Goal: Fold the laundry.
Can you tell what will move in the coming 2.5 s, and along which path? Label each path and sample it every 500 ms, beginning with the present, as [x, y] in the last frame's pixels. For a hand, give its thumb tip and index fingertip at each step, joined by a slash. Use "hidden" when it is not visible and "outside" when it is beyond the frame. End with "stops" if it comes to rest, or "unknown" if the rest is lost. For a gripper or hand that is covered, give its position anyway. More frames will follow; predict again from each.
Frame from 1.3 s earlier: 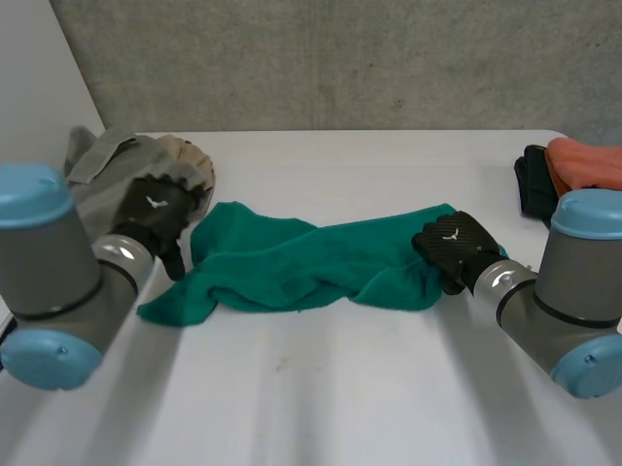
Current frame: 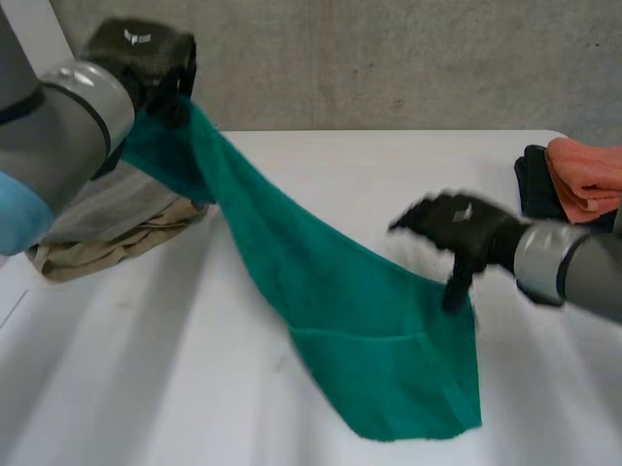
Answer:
green towel: [328, 285] [312, 174] [296, 63] [305, 151] [313, 239] [321, 239]
left robot hand: [175, 121]/[185, 100] outside outside outside [171, 290]/[176, 241] [157, 296]/[171, 264]
right robot hand: [450, 307]/[391, 229] [487, 159]/[454, 116] [525, 12]/[517, 2] [496, 149]/[484, 133] [466, 285]/[451, 264] [502, 276]/[484, 256]

